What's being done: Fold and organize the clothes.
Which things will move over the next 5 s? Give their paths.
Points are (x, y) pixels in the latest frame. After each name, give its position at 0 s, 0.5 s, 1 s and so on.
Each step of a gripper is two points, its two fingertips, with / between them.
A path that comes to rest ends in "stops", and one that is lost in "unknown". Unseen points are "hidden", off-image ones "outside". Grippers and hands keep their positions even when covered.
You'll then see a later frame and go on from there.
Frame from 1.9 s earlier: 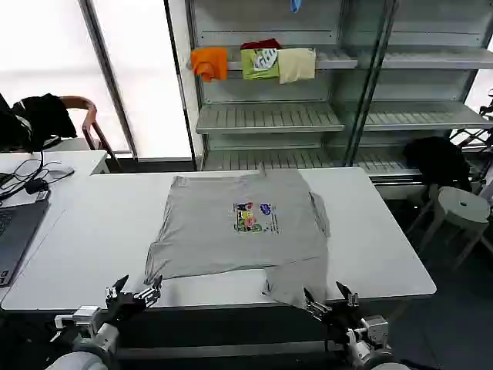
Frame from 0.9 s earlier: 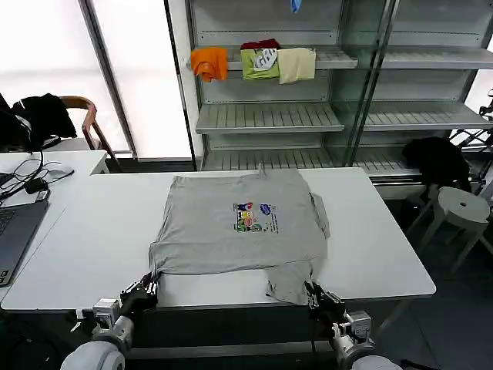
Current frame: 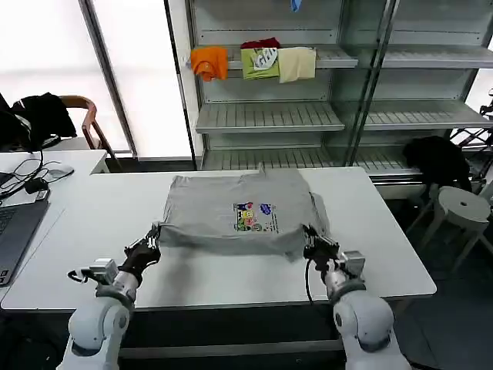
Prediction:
gray printed T-shirt: (243, 214) (242, 207) (242, 208) (242, 208) (242, 208) (242, 208) (242, 208) (241, 214) (239, 224) (237, 237) (235, 250)
robot's left gripper: (157, 228)/(157, 228) (161, 209)/(162, 209) (151, 214)/(174, 213) (149, 215)/(174, 215) (150, 222)/(175, 223) (162, 228)/(162, 228) (165, 234)/(165, 234) (161, 233)/(161, 233) (148, 242)/(148, 242) (134, 263)/(134, 263) (112, 273)/(143, 277)
robot's right gripper: (304, 216)/(304, 216) (298, 196)/(298, 196) (283, 196)/(305, 195) (288, 195)/(311, 194) (303, 216)/(327, 213) (318, 226)/(318, 226) (317, 227)/(317, 227) (316, 229)/(316, 229) (322, 235)/(322, 235) (326, 254)/(326, 254) (318, 266)/(347, 260)

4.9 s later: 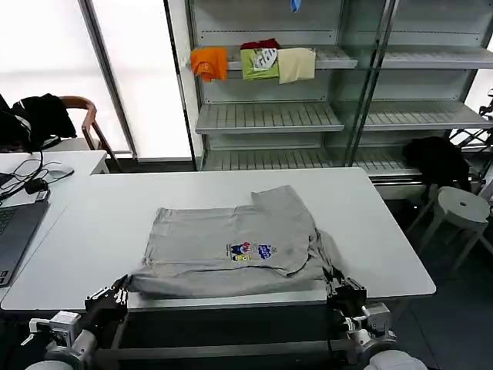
robot's left gripper: (114, 273)/(145, 277) (111, 258)/(142, 260) (130, 211)/(157, 213) (150, 196)/(173, 197) (154, 202)/(176, 203) (154, 205)/(176, 207) (152, 207)/(172, 208) (161, 211)/(161, 211) (163, 209)/(164, 209) (159, 198)/(159, 198) (153, 204)/(154, 204)
robot's right gripper: (315, 268)/(344, 261) (313, 241)/(343, 236) (290, 197)/(314, 193) (276, 190)/(296, 187) (275, 194)/(295, 191) (276, 191)/(296, 189) (281, 188)/(302, 187) (291, 193)/(291, 193) (289, 188)/(289, 188) (293, 180)/(293, 180) (301, 194)/(301, 194)

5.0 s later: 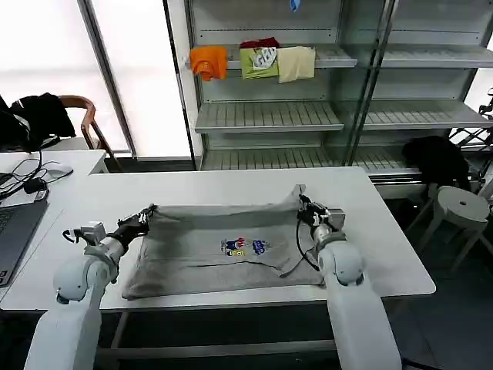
gray printed T-shirt: (228, 248) (227, 260) (229, 263) (229, 263) (229, 263) (229, 263) (222, 261) (203, 257) (152, 248) (172, 250) (185, 252)
robot's left gripper: (153, 204)/(154, 204) (151, 223)/(151, 223) (143, 242)/(166, 246) (138, 248)/(162, 253) (132, 256)/(158, 257) (146, 261)/(147, 261) (151, 259)/(151, 259) (123, 240)/(123, 240) (69, 207)/(69, 207) (119, 206)/(119, 206) (173, 218)/(173, 218)
robot's right gripper: (301, 194)/(301, 194) (306, 220)/(306, 220) (295, 236)/(321, 232) (318, 245)/(345, 240) (335, 224)/(364, 224) (338, 214)/(366, 216) (343, 214)/(371, 217) (344, 218)/(372, 222) (339, 221)/(366, 225) (342, 226)/(369, 230) (342, 231)/(368, 234)

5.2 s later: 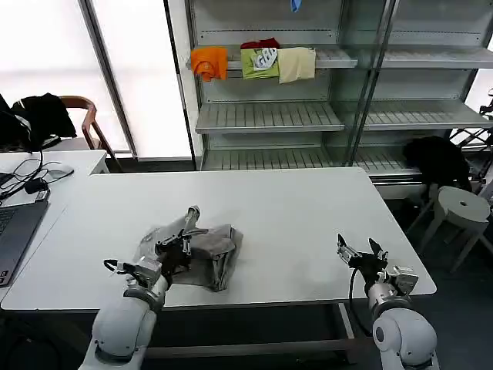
gray printed T-shirt: (186, 254) (187, 256) (187, 256) (187, 256) (187, 256) (187, 256) (188, 256) (189, 256) (162, 247) (127, 235) (92, 224)
robot's left gripper: (188, 225)/(188, 225) (201, 234)/(226, 242) (226, 247)/(251, 255) (201, 225)/(227, 230) (143, 219)/(170, 221) (134, 236)/(159, 236) (145, 245)/(155, 244) (154, 248)/(154, 248) (139, 235)/(139, 235) (75, 189)/(75, 189) (88, 185)/(89, 186)
robot's right gripper: (341, 232)/(368, 235) (338, 234)/(364, 238) (338, 235)/(365, 238) (335, 235)/(361, 238) (331, 235)/(357, 237) (329, 236)/(354, 238) (330, 236)/(355, 238) (331, 235)/(357, 238) (333, 236)/(359, 238) (334, 236)/(360, 239) (336, 242)/(362, 245)

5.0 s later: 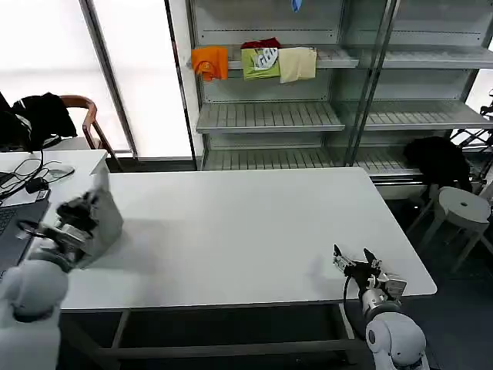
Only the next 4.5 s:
gray printed T-shirt: (92, 224) (140, 233) (193, 230) (206, 234) (206, 234) (208, 234) (216, 235) (238, 237) stops
robot's left gripper: (88, 185)/(89, 186) (171, 215)/(172, 216) (218, 205)/(242, 214) (217, 190)/(244, 197) (167, 188)/(195, 190) (146, 189)/(174, 189) (139, 192)/(167, 191) (139, 203)/(166, 201) (134, 210)/(161, 208) (138, 218)/(165, 216)
robot's right gripper: (336, 242)/(362, 245) (340, 241)/(366, 244) (322, 230)/(349, 231) (271, 221)/(295, 221) (248, 232)/(255, 232) (246, 239)/(246, 239) (256, 236)/(256, 236) (272, 236)/(294, 237) (302, 232)/(329, 228) (335, 234)/(363, 230)

